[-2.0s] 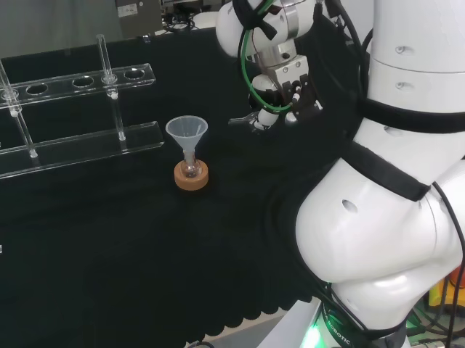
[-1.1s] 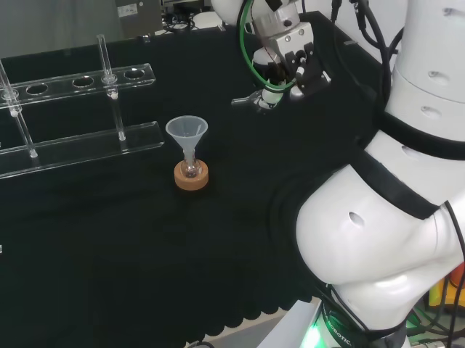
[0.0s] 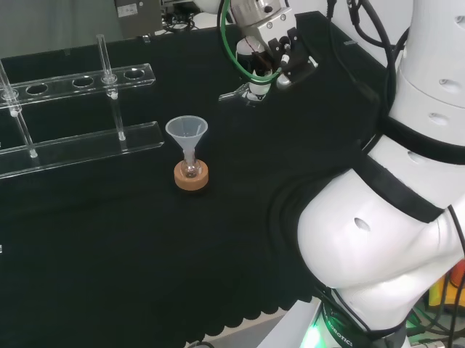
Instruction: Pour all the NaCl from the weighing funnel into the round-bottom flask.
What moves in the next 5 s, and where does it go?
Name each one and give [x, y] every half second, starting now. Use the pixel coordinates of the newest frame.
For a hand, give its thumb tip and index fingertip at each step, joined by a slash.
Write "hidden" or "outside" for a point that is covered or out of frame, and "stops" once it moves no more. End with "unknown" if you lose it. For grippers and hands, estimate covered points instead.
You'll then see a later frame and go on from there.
glass weighing funnel: [242, 94] [222, 98] [204, 105] [207, 107] [209, 108] [209, 109] [210, 109] [211, 109] [211, 107] stops
robot hand: [251, 99]/[250, 88] [232, 101]/[230, 90] [216, 106]/[214, 95] [219, 108]/[217, 97] [220, 109]/[218, 98] [221, 109]/[219, 98] [222, 109]/[219, 98] [222, 108]/[221, 97] [222, 106]/[222, 95] [222, 104]/[222, 93] [222, 102]/[223, 91]

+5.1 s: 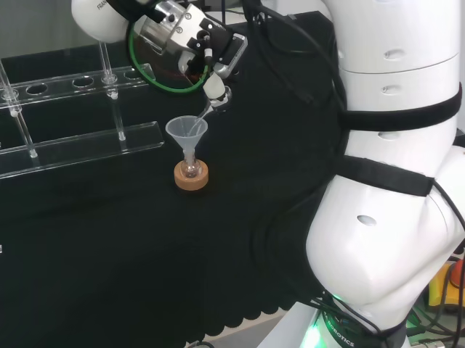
glass weighing funnel: [213, 104] [212, 102] [211, 102] [210, 102] [208, 101] [206, 100] [205, 99] [205, 99] [205, 98] [207, 97] [208, 95]
robot hand: [222, 102]/[223, 91] [220, 100]/[222, 89] [219, 100]/[221, 89] [217, 100]/[219, 89] [214, 99]/[216, 88] [211, 99]/[214, 88] [209, 99]/[212, 87] [208, 98]/[211, 87] [208, 97]/[211, 86] [210, 95]/[212, 84] [212, 94]/[214, 82]

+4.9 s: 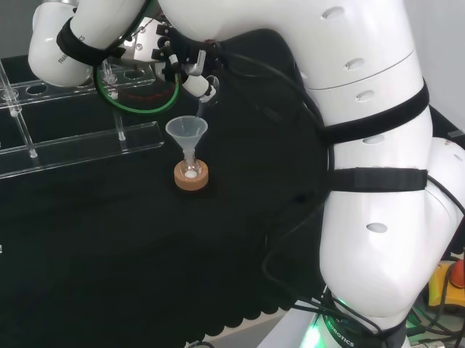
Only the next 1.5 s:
robot hand: [211, 94]/[214, 82] [212, 94]/[214, 82] [217, 89]/[219, 78] [222, 86]/[222, 75]

